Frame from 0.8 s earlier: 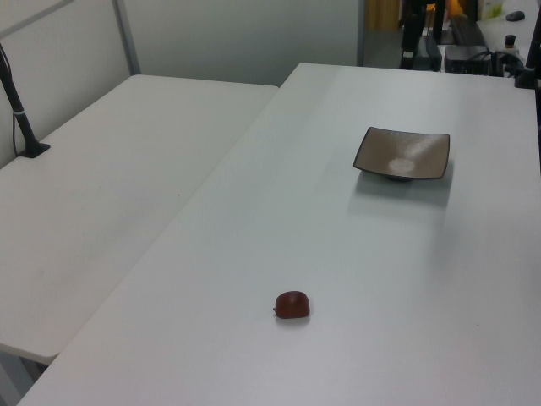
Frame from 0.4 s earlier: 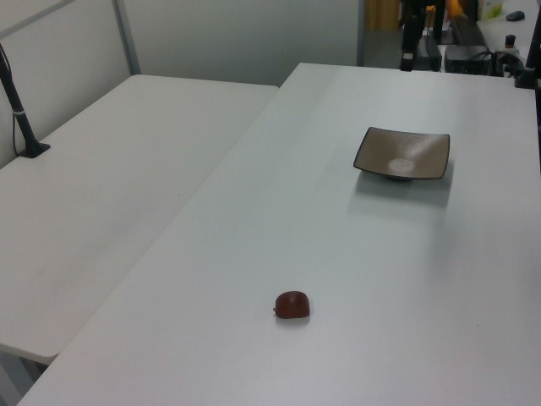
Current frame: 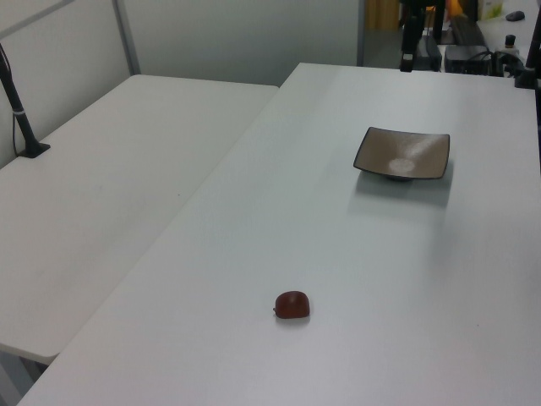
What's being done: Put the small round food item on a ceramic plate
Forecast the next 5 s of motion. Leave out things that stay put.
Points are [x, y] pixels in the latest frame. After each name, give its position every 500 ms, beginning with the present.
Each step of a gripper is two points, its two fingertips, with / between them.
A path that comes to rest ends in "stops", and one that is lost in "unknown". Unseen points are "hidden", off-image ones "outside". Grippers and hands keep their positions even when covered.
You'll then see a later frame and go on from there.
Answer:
small dark red fruit: [292, 304] [292, 304] [292, 304] [292, 304] [292, 304] [292, 304] [292, 304] [292, 304] [292, 304] [292, 302] [294, 274]
gripper: [411, 59]/[406, 73] [400, 82]/[404, 99] [383, 123]/[392, 142] [352, 156]/[354, 178] [319, 206]/[316, 232] [309, 247]/[305, 277] [299, 272]/[294, 302] [294, 284]/[290, 314] [292, 297]/[290, 311] [291, 303]/[290, 306] [288, 283]/[288, 286]

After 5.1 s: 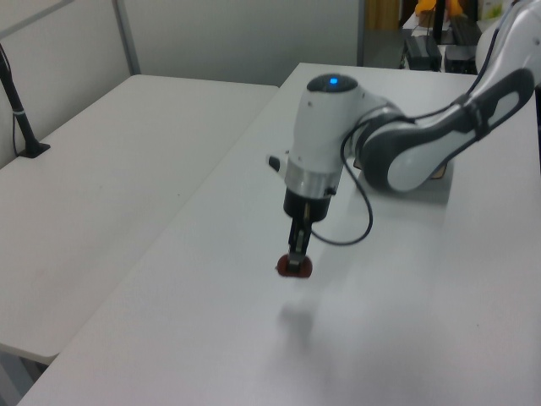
small dark red fruit: [294, 266] [335, 179] [373, 119] [398, 100] [405, 111] [399, 134] [396, 155] [395, 161] stops
gripper: [291, 270]/[291, 274] [330, 180]/[329, 183] [376, 115]/[376, 117] [396, 102]/[396, 104] [405, 114]/[405, 115] [398, 137]/[398, 138] [395, 159]/[395, 161] [395, 160]/[395, 163] [397, 151]/[395, 167] [394, 136]/[391, 152] [413, 57]/[404, 70]

